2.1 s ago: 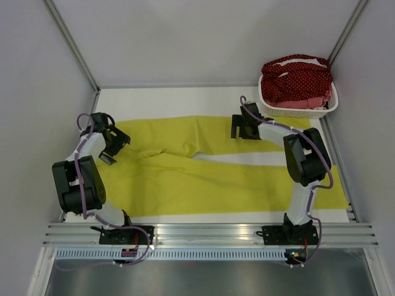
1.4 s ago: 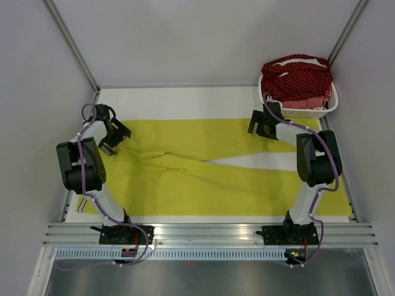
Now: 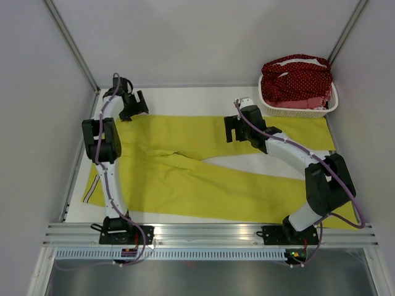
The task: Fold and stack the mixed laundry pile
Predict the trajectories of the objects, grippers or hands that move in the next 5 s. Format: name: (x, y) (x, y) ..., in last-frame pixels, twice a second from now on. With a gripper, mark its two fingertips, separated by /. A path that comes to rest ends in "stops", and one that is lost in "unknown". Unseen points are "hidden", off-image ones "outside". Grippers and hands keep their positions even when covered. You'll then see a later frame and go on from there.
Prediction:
yellow-green trousers: (213, 171) (211, 167) (211, 165) (212, 163) (213, 159) (214, 160) (214, 159) (211, 156) stops
robot's left gripper: (133, 120)/(148, 113) (133, 115)/(148, 109) (116, 150)/(132, 136) (103, 195)/(112, 175) (96, 205)/(102, 185) (95, 192)/(96, 188) (95, 185)/(95, 185) (97, 193)/(97, 193) (91, 188)/(91, 188) (88, 183)/(88, 183) (89, 183)/(89, 183)
robot's right gripper: (227, 135)/(246, 130) (234, 130)/(254, 129) (257, 171)/(276, 179) (255, 161)/(273, 168) (261, 147)/(279, 156) (289, 159)/(305, 175) (289, 179)/(301, 198) (284, 165)/(299, 179) (292, 147)/(307, 162) (298, 179)/(309, 198) (315, 189)/(320, 206)

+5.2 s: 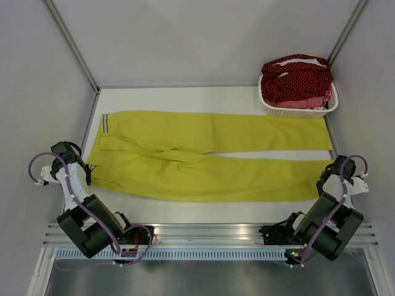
yellow-green trousers: (209, 157) (209, 152) (207, 142) (200, 147) (193, 152) (189, 152) (189, 151) (189, 151) (190, 151) (191, 148) (194, 147)
robot's left gripper: (87, 181)/(87, 181) (78, 170)/(78, 170) (73, 160)/(73, 160) (63, 169)/(63, 169) (71, 157)/(71, 157) (76, 143)/(76, 143) (82, 134)/(82, 134) (82, 135)/(82, 135) (86, 135)/(86, 135) (91, 133)/(91, 133) (79, 135)/(83, 117)
robot's right gripper: (321, 193)/(322, 197) (320, 179)/(320, 179) (341, 146)/(341, 146) (351, 143)/(351, 143) (339, 136)/(339, 136) (321, 127)/(321, 127) (321, 125)/(321, 125) (328, 130)/(328, 130) (318, 128)/(318, 128) (312, 121)/(312, 121) (315, 103)/(329, 116)

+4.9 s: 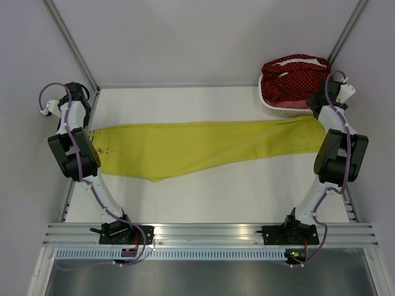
yellow-green trousers: (194, 147) (193, 148) (192, 150) (189, 162) (189, 165) stops
robot's left gripper: (80, 136)/(84, 118) (97, 138)/(105, 119) (107, 152)/(116, 136) (87, 170)/(93, 152) (113, 156)/(125, 140) (119, 159)/(131, 144) stops
robot's right gripper: (314, 105)/(327, 117) (302, 118)/(319, 129) (272, 135)/(290, 140) (273, 152)/(291, 160) (307, 153)/(324, 167) (309, 153)/(324, 167) (308, 155)/(322, 168) (315, 160)/(315, 160) (322, 155)/(322, 155) (317, 165)/(327, 173) (275, 135)/(293, 143)

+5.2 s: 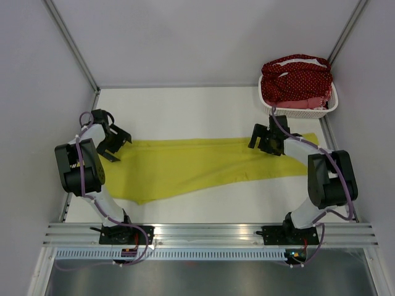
yellow-green trousers: (188, 165) (188, 165) (188, 165) (187, 165) (187, 165) (189, 165) (220, 158) (220, 158) (207, 159) (195, 160) (189, 161)
robot's left gripper: (119, 159)/(130, 144) (119, 159)/(130, 144) (109, 154)/(120, 137) (82, 161)/(90, 142) (80, 163)/(88, 144) (81, 163)/(89, 144) (98, 154)/(109, 136) (114, 162)/(122, 151) (122, 161)/(124, 158) stops
robot's right gripper: (250, 145)/(267, 150) (270, 129)/(287, 135) (311, 123)/(330, 132) (305, 150)/(325, 156) (306, 150)/(318, 154) (313, 152)/(313, 152) (353, 123)/(353, 123) (338, 110)/(338, 110) (250, 111)/(250, 111) (186, 131)/(186, 131) (157, 136)/(157, 136)

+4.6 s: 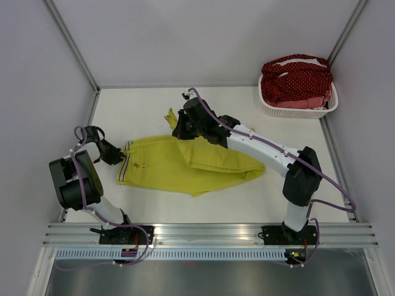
yellow-green trousers: (192, 160) (187, 161) (185, 161) (185, 161) (186, 162) (187, 162) (187, 162) (187, 162) (192, 162) (217, 157) (225, 154)
robot's left gripper: (124, 159)/(126, 156) (124, 158)/(126, 156) (125, 158)/(126, 156) (125, 158)/(126, 156) (123, 161)/(127, 155) (110, 155)/(121, 139) (140, 149)/(155, 137) (133, 167)/(149, 156) (133, 166)/(149, 155) (134, 162)/(150, 151) (161, 164)/(165, 162)
robot's right gripper: (174, 133)/(174, 133) (153, 140)/(153, 140) (141, 153)/(141, 153) (138, 157)/(138, 157) (126, 160)/(142, 162) (140, 148)/(159, 146) (221, 139)/(239, 143) (237, 157)/(253, 160) (244, 165)/(244, 165) (271, 145)/(271, 145) (270, 132)/(270, 132)

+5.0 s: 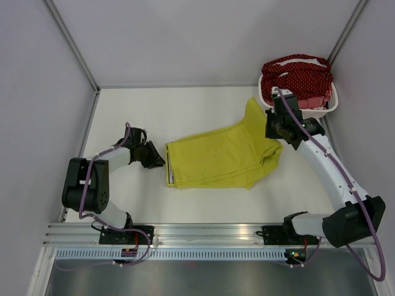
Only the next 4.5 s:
yellow-green trousers: (225, 154) (211, 157) (204, 160) (202, 159) (200, 161) (199, 162) (199, 162) (199, 163) (195, 167) (195, 168)
robot's left gripper: (163, 164)/(165, 163) (169, 165)/(170, 164) (170, 166)/(171, 166) (170, 166)/(171, 166) (167, 167)/(168, 166) (151, 173)/(163, 165) (155, 161)/(173, 151) (180, 180)/(199, 175) (169, 171)/(186, 163) (179, 127)/(196, 122)
robot's right gripper: (268, 132)/(268, 132) (224, 133)/(224, 133) (186, 152)/(186, 152) (176, 160)/(176, 160) (172, 166)/(172, 166) (160, 170)/(175, 166) (197, 128)/(216, 128) (196, 142)/(212, 143) (206, 159)/(221, 161) (194, 186)/(212, 182)

